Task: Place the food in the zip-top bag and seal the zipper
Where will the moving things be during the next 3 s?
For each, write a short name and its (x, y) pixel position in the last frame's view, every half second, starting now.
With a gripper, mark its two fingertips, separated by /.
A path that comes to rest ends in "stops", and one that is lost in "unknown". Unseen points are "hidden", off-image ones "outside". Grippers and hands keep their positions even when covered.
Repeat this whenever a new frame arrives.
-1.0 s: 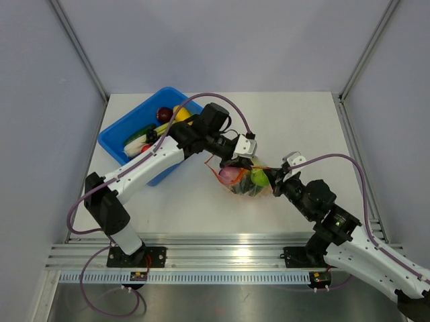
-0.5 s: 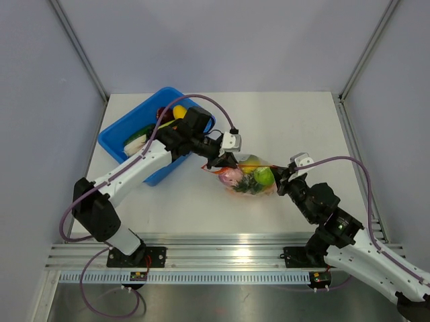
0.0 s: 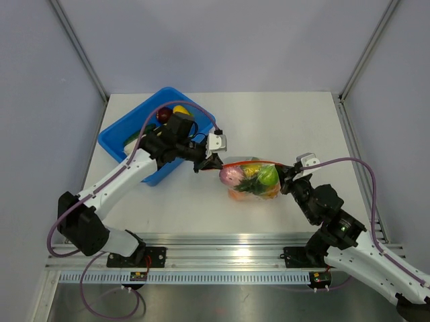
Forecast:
clear zip-top bag of food: (249, 178) (251, 180) (250, 179) (252, 171) (268, 135) (268, 147) (264, 160)
robot's left gripper: (223, 166)/(223, 166) (212, 172)/(212, 172) (206, 171)/(206, 171) (211, 157)/(211, 157) (241, 102)/(241, 102) (221, 101)/(233, 120) (173, 115)/(197, 126)
robot's right gripper: (277, 163)/(277, 163) (280, 163)/(280, 163) (279, 164)/(279, 164) (281, 159)/(281, 159) (305, 126)/(305, 126) (293, 128)/(320, 130) (290, 132)/(316, 138)

